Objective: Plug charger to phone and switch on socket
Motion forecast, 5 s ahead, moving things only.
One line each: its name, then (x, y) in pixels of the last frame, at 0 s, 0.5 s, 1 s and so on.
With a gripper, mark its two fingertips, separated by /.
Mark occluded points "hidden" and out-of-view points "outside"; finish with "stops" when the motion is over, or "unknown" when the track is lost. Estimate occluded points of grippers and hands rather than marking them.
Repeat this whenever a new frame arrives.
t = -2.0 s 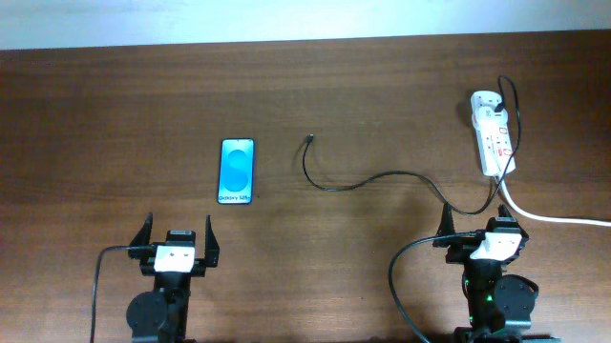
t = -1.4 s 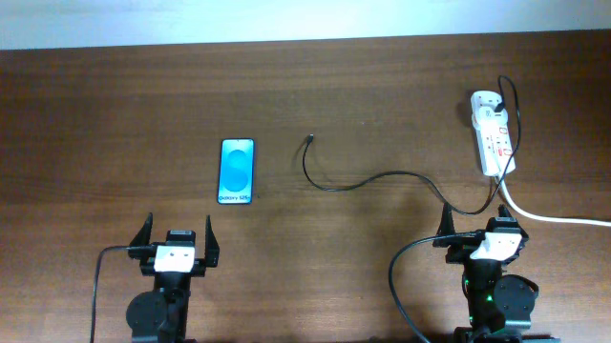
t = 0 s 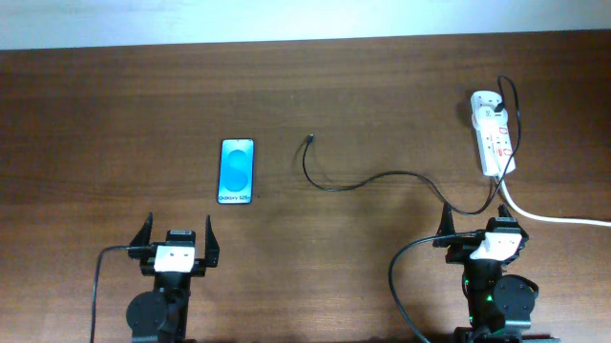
robot's right gripper: (448, 204)/(499, 206) (448, 204)/(499, 206) (448, 204)/(499, 206) (448, 204)/(499, 206) (448, 204)/(499, 206) (448, 204)/(499, 206) (448, 204)/(499, 206) (448, 204)/(499, 206) (448, 204)/(500, 206) (438, 204)/(489, 201) (433, 192)/(485, 182)

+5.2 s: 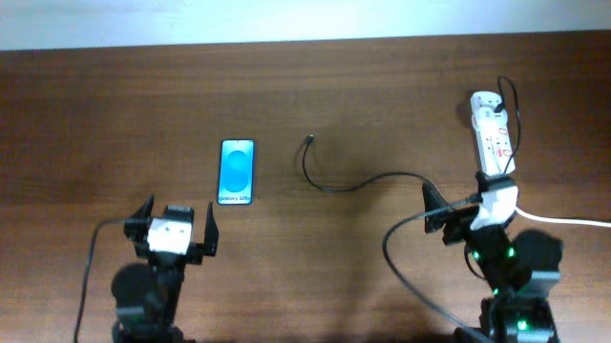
blue-screen Galaxy phone: (236, 171) (236, 171) (236, 171) (236, 171) (236, 171) (236, 171) (236, 171) (235, 160) (235, 153) stops
robot's left gripper: (154, 198)/(208, 205) (167, 155)/(217, 168) (188, 130)/(231, 139) (200, 139)/(243, 138) (209, 152)/(251, 151) (216, 167)/(257, 166) (220, 167)/(255, 166) (220, 161)/(252, 160) (220, 148)/(252, 146) (220, 149)/(252, 147) (221, 143)/(253, 141)
robot's right gripper: (426, 184)/(476, 172) (422, 167)/(470, 156) (412, 148)/(454, 140) (410, 144)/(451, 144) (386, 127)/(429, 128) stops

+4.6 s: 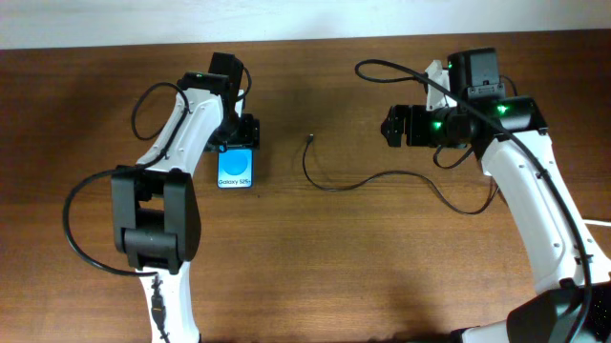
robot's left gripper: (221, 149)/(252, 147) (223, 144)/(255, 142) (227, 147)/(257, 138) (217, 147)/(246, 132) (219, 150)/(244, 129) (217, 155)/(233, 128) (225, 157)/(236, 126) (225, 157)/(236, 127) (225, 159)/(236, 129) stops
robot's right gripper: (383, 129)/(427, 130) (383, 129)/(427, 130) (383, 129)/(427, 130) (383, 129)/(426, 130) (383, 129)/(426, 130) (377, 106)/(414, 112) (322, 114)/(338, 122) (304, 135)/(316, 142) (303, 144)/(306, 146) (326, 147)/(326, 147) (328, 143)/(328, 143)

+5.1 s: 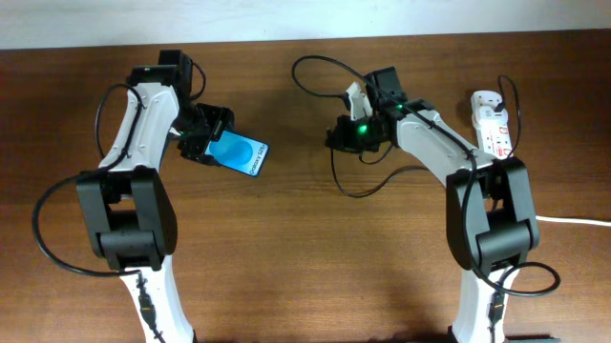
blue-screen Galaxy phone: (235, 151) (237, 150) (243, 146) (252, 140) (258, 137) (270, 131) (286, 119) (303, 105) (321, 91) (315, 95) (305, 91)
robot's left gripper: (220, 164)/(233, 134) (223, 162)/(236, 132) (230, 161)/(241, 130) (248, 156)/(252, 124) (256, 153)/(260, 121) (257, 152)/(261, 119) (250, 151)/(267, 110) (274, 102)/(280, 71) (284, 99)/(289, 72) (293, 89)/(302, 64) (298, 80)/(301, 64)
robot's right gripper: (328, 143)/(329, 143) (337, 131)/(362, 136) (309, 126)/(334, 133) (270, 135)/(292, 141) (263, 135)/(273, 138) (270, 132)/(270, 132) (336, 96)/(337, 96) (359, 57)/(359, 57) (328, 93)/(328, 94) (317, 96)/(317, 97) (307, 92)/(307, 92)

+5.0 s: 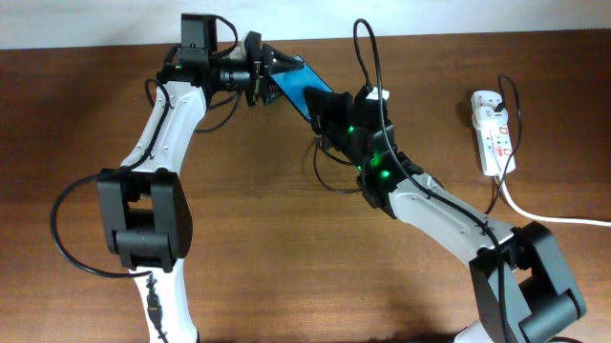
blue-screen Galaxy phone: (305, 91) (313, 87) (316, 79) (313, 67) (290, 73) (264, 82) (258, 91) (257, 101) (257, 105) (264, 106) (272, 107)
black charger cable: (424, 174) (424, 174) (424, 174) (424, 174) (424, 174) (424, 174) (424, 174) (424, 174) (424, 174) (420, 180) (417, 185)
robot's left gripper: (298, 80)/(301, 64) (308, 75)/(309, 70) (310, 65)/(311, 61) (309, 54)/(310, 52) (300, 51)/(300, 50) (254, 68)/(254, 67) (250, 79)/(250, 79) (256, 94)/(255, 93) (256, 94)/(256, 93) (256, 93)/(255, 93) (273, 96)/(273, 95)
robot's right gripper: (307, 92)/(307, 92) (312, 87)/(312, 87) (313, 81)/(313, 81) (311, 70)/(311, 74) (300, 72)/(306, 84) (333, 111)/(348, 120) (322, 134)/(335, 140) (310, 146)/(320, 152) (314, 145)/(316, 147) (324, 139)/(324, 139) (311, 164)/(311, 164)

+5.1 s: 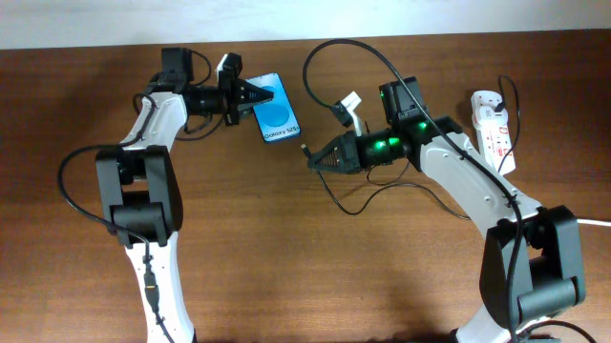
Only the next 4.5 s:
blue-screen Galaxy phone: (273, 108) (273, 108) (274, 108) (278, 109) (282, 111) (283, 110) (284, 110) (285, 114) (285, 122) (284, 132)
black charger cable: (416, 186) (404, 184) (404, 182) (406, 183) (408, 185) (408, 185) (408, 185) (408, 183) stops
robot's left gripper: (273, 96)/(273, 95) (273, 96)/(273, 95) (273, 96)/(273, 95) (278, 97)/(278, 96) (282, 98)/(282, 97) (282, 98)/(282, 97) (284, 98)/(284, 97) (286, 98)/(286, 97) (290, 100)/(290, 99) (284, 123)/(285, 122)
robot's right gripper: (310, 165)/(310, 165) (288, 165)/(288, 165) (288, 156)/(288, 157) (292, 161)/(292, 161) (293, 162)/(293, 162) (297, 158)/(297, 159) (295, 160)/(295, 160) (296, 157)/(296, 157) (345, 131)/(348, 139) (366, 128)/(385, 133)

